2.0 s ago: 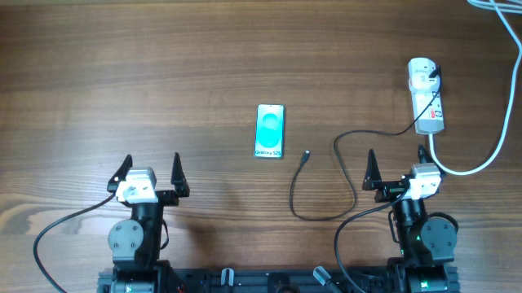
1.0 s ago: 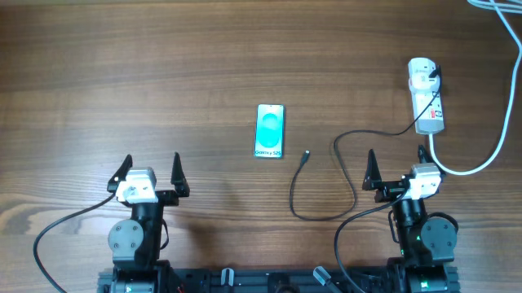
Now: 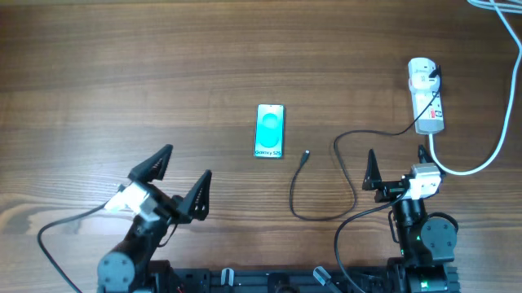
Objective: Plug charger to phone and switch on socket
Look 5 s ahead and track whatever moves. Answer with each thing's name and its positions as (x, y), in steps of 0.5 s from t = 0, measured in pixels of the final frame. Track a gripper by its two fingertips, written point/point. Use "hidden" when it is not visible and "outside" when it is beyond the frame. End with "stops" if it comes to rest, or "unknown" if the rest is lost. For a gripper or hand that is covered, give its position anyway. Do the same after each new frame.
robot's left gripper: (171, 145)/(208, 169) (146, 119)/(188, 127) (225, 129)/(259, 126) (238, 117)/(281, 112) (248, 122)/(286, 123) (250, 121)/(286, 122) (251, 120)/(288, 123) (251, 124)/(288, 126) (252, 129)/(288, 130) stops

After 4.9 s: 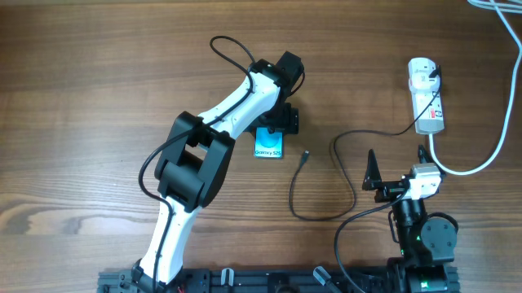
blue-screen smartphone: (269, 131) (269, 131) (269, 131) (269, 131) (269, 131) (271, 131) (275, 131) (279, 130) (273, 99) (265, 78) (258, 77)
robot's left gripper: (253, 131)/(288, 133) (253, 131)/(288, 133) (255, 132)/(286, 134) (257, 132)/(285, 134) (257, 133)/(284, 134) (256, 134)/(284, 135) (256, 139)/(284, 140) (269, 132)/(294, 122) (272, 105)/(282, 80) (260, 90)/(262, 60) (257, 90)/(259, 59)

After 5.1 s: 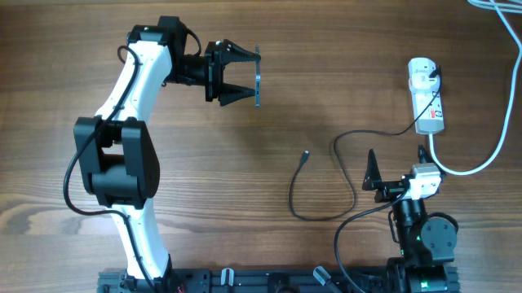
robot's right gripper: (372, 151)/(418, 147) (372, 151)/(418, 147) (372, 151)/(418, 147) (372, 151)/(418, 147) (372, 151)/(418, 147) (372, 151)/(418, 147) (372, 151)/(418, 147) (372, 151)/(418, 147) (372, 151)/(418, 147) (372, 151)/(418, 147) (365, 152)/(402, 148)

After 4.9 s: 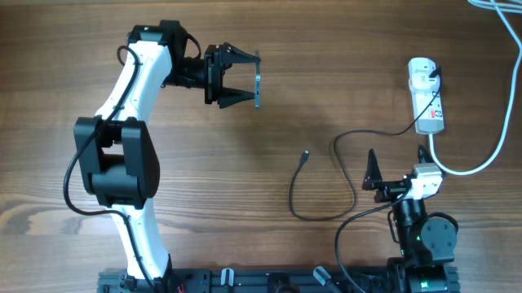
robot's right gripper: (372, 151)/(417, 147) (362, 163)/(368, 151) (315, 161)/(345, 164) (242, 112)/(286, 104) (243, 84)/(274, 83) (250, 82)/(265, 82) (255, 83)/(261, 82) (258, 83)/(259, 83) (266, 77)/(267, 78) stops

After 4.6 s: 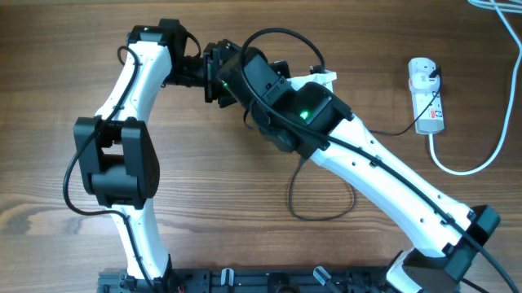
blue-screen smartphone: hidden hidden hidden hidden hidden (255, 82) (236, 92) (219, 102) stops
robot's left gripper: (257, 92)/(258, 57) (257, 91)/(258, 61) (257, 86)/(258, 67) (257, 82)/(257, 72) (257, 78)/(257, 77) (257, 81)/(257, 80) (235, 91)/(236, 91) (213, 104)/(214, 103) stops
robot's right gripper: (270, 80)/(270, 81) (266, 81)/(266, 83) (262, 84)/(263, 85) (260, 82)/(261, 84) (255, 60)/(262, 101) (320, 50)/(356, 84) (298, 129)/(335, 143) (289, 156)/(325, 169) (291, 157)/(321, 167) (297, 162)/(312, 168) (295, 165)/(307, 169)

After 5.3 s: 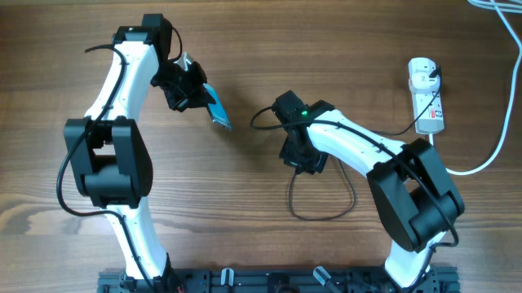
blue-screen smartphone: (215, 104) (215, 104) (215, 104) (215, 104) (215, 104) (217, 104) (218, 103) (238, 98) (263, 91) (272, 88) (275, 86)
black charger cable: (340, 162) (340, 162) (340, 162) (340, 162) (340, 162) (341, 162) (342, 162) (338, 160) (334, 157) (333, 154) (333, 151)
robot's left gripper: (213, 104)/(214, 104) (213, 104)/(214, 104) (213, 104)/(214, 104) (213, 104)/(214, 104) (213, 104)/(214, 104) (213, 105)/(214, 104) (213, 105)/(214, 104) (242, 91)/(242, 90) (266, 92)/(266, 92) (274, 85)/(274, 85) (276, 84)/(276, 83)
robot's right gripper: (297, 165)/(306, 168) (298, 164)/(305, 167) (299, 164)/(304, 166) (301, 164)/(305, 166) (301, 164)/(306, 166) (302, 165)/(304, 166) (302, 164)/(302, 164) (285, 154)/(285, 154) (269, 153)/(269, 153) (277, 146)/(277, 146) (275, 141)/(275, 141)

